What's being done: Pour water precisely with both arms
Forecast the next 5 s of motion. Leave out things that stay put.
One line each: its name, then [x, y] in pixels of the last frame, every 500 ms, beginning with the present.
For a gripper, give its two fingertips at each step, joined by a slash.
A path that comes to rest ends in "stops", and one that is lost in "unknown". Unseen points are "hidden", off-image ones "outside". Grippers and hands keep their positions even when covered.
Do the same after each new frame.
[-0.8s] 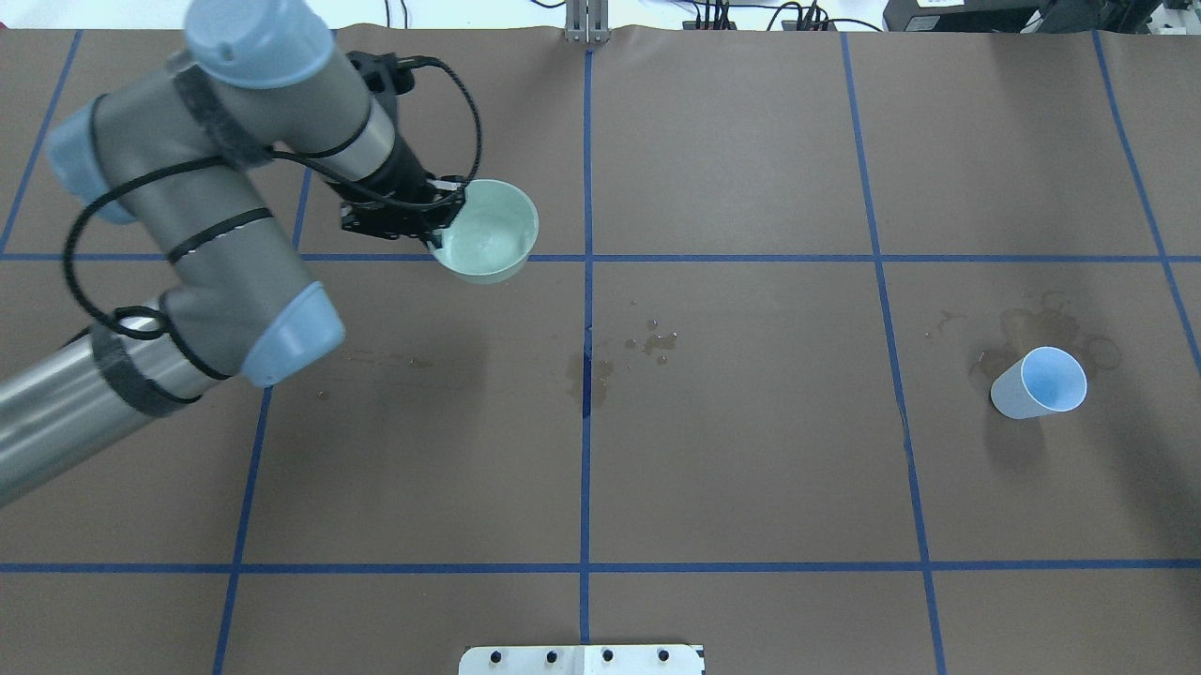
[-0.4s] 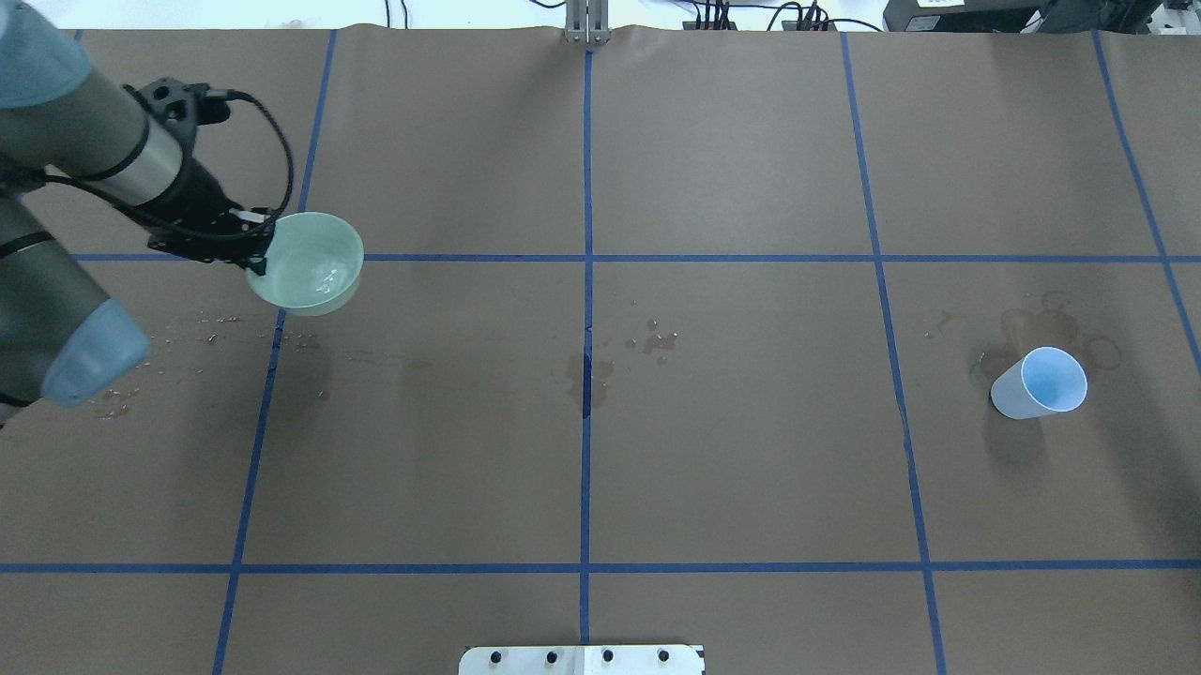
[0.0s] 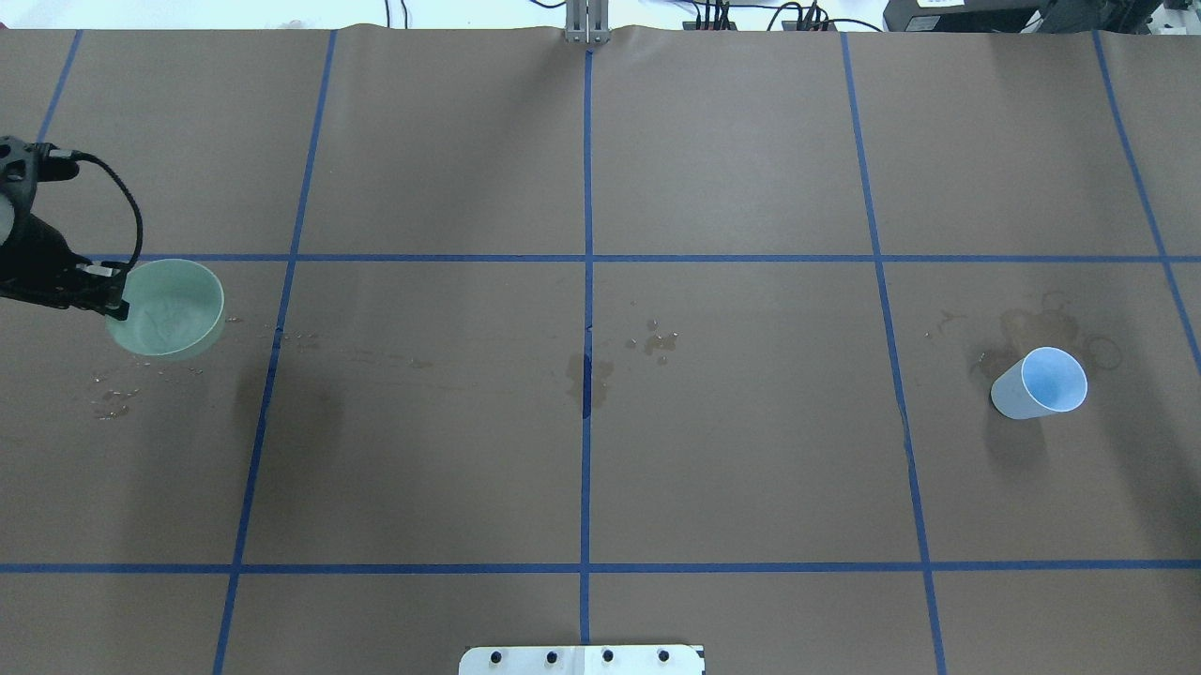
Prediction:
pale green bowl: [165, 309] [157, 318] [184, 320] [201, 332] stops
robot's left gripper: [121, 312]/[122, 312] [108, 327]/[110, 327] [143, 329]/[145, 328] [160, 339]/[162, 339] [133, 334]/[189, 327] [39, 279]/[111, 278] outside outside outside outside outside

